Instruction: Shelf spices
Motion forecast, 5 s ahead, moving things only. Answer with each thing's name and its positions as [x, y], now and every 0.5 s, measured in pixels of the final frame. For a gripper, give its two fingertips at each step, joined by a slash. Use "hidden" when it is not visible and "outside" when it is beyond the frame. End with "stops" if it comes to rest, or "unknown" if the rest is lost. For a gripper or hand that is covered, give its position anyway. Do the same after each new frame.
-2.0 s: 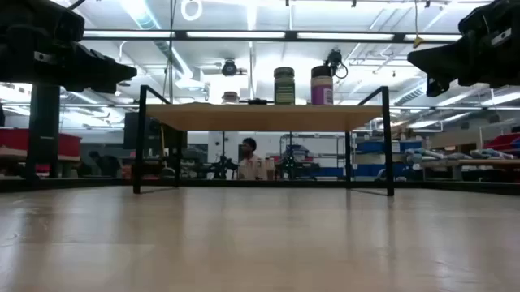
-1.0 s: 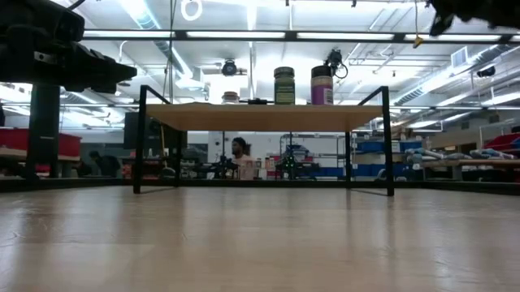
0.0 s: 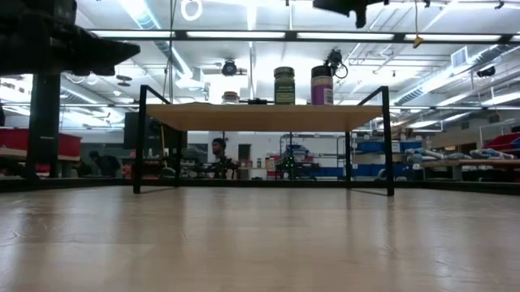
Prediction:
purple-label spice bottle: [323, 92] [323, 92] [323, 92] [323, 92] [323, 92] [323, 92] [324, 88] [328, 76] [336, 27] [298, 49] [274, 134]
robot's left gripper: [138, 48]/[137, 47] [135, 28]/[134, 26] [128, 3]/[127, 1] outside [135, 6]/[134, 4] [139, 9]/[138, 7] [142, 15]/[141, 13] [143, 18]/[143, 16] [147, 26]/[146, 24] stops
robot's right gripper: [311, 7]/[311, 7] [309, 14]/[309, 15] [312, 27]/[315, 33] [312, 38]/[315, 43] [316, 56]/[319, 62] [311, 81]/[314, 87] [315, 83]/[317, 87] [320, 62]/[322, 67] [329, 8]/[326, 22] [289, 37]/[284, 52] [261, 120]/[259, 125]

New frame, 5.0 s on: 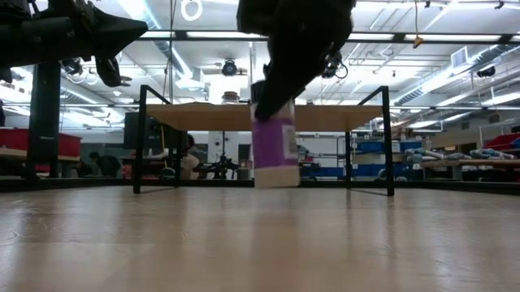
purple-label spice bottle: [274, 134] [267, 144] [262, 152] stops
taco mix packet: [193, 105] [193, 105] [193, 105] [193, 105] [193, 105] [193, 105] [193, 105] [192, 105] [192, 105] [189, 102] [172, 89]
robot's left gripper: [147, 27]/[146, 25] [147, 27]/[147, 25] [146, 22]/[145, 20] [159, 37]/[157, 26] [190, 66]/[191, 63] [210, 86]/[212, 95] [199, 94]/[199, 106] [198, 97]/[198, 108] [197, 103]/[197, 105] [197, 104]/[197, 104] [206, 74]/[206, 75]
robot's right gripper: [261, 120]/[259, 125] [251, 118]/[251, 123] [249, 84]/[248, 93] outside outside outside stops

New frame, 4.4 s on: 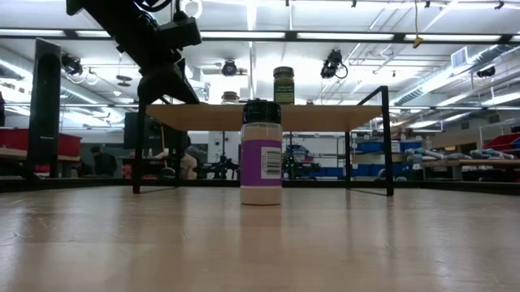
taco mix packet: [192, 105] [176, 92] [159, 79] [143, 67] [115, 157] [143, 188] [136, 205] stops
small corked glass jar: [231, 103] [236, 103] [240, 102] [245, 102] [245, 102] [245, 102] [245, 102] [245, 102] [245, 102] hidden [241, 83]
robot's left gripper: [197, 104]/[197, 105] [206, 85]/[206, 85] [197, 35]/[197, 35] [138, 2]/[138, 2] [157, 100]/[157, 100] [186, 111]/[183, 108] [225, 57]/[224, 57] [230, 68]/[239, 71] [237, 83]/[249, 80] [251, 112]/[262, 112] [252, 111]/[259, 111]

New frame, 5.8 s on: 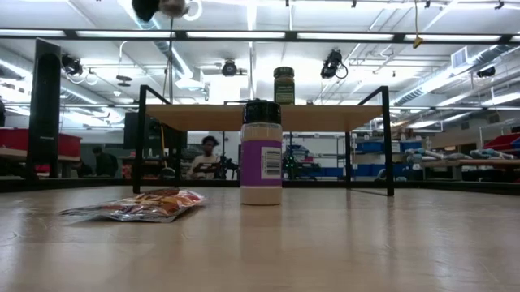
small corked glass jar: [172, 2] [158, 67] [151, 148] [149, 175] stops
green oregano jar: [284, 90] [284, 90] [284, 90] [284, 90] [284, 90] [284, 90] [284, 90] [284, 90] [284, 90] [282, 73] [287, 39]
robot's left gripper: [185, 12]/outside [173, 106]/[166, 97] [166, 166]/[159, 165] [173, 173]/[168, 173] [220, 28]/outside outside outside outside outside [178, 0]/outside [177, 2]/outside
robot's right gripper: outside outside outside outside outside [287, 18]/[295, 26] [279, 51]/[286, 61] [271, 73]/[280, 80] [272, 76]/[278, 81] [269, 57]/[274, 63] [273, 7]/[276, 16]

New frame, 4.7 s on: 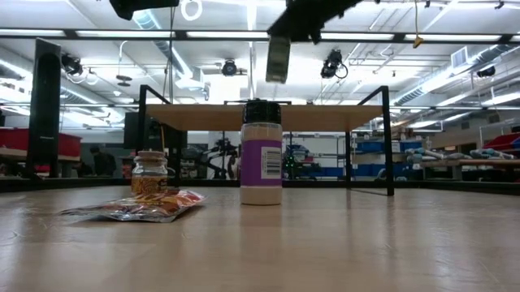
green oregano jar: [279, 56] [294, 34] [318, 50] [338, 123] [349, 148] [351, 154] stops
robot's left gripper: [178, 1]/outside [177, 2]/outside [177, 2]/outside [177, 2]/outside [181, 9]/outside [186, 19]/[186, 3] [186, 19]/[186, 2] [186, 19]/[186, 2] [179, 35]/[178, 18] [158, 99]/[144, 83] [157, 147]/[151, 145]
robot's right gripper: [268, 29]/[273, 37] [281, 5]/[285, 14] [301, 20]/[307, 31] [320, 95]/[324, 101] [330, 118]/[334, 125] [331, 117]/[333, 127] [322, 98]/[325, 113] [293, 39]/[296, 57] outside outside outside

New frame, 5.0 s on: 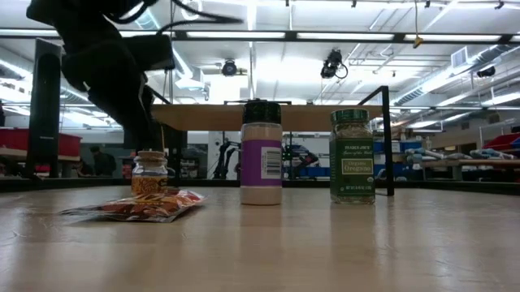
small corked glass jar: [149, 176] [149, 176] [149, 176] [149, 176] [150, 175] [162, 152] [187, 63] [193, 82] [195, 93] [198, 100] [198, 104]
robot's left gripper: [157, 147]/[151, 145] [150, 159]/[143, 156] [157, 165]/[151, 163] [157, 169]/[152, 168] [156, 184]/[148, 185] [167, 158]/[159, 156] [194, 72]/[184, 71] [196, 91]/[189, 91] [201, 100]/[195, 98] [198, 114]/[192, 112] [201, 117]/[196, 113]

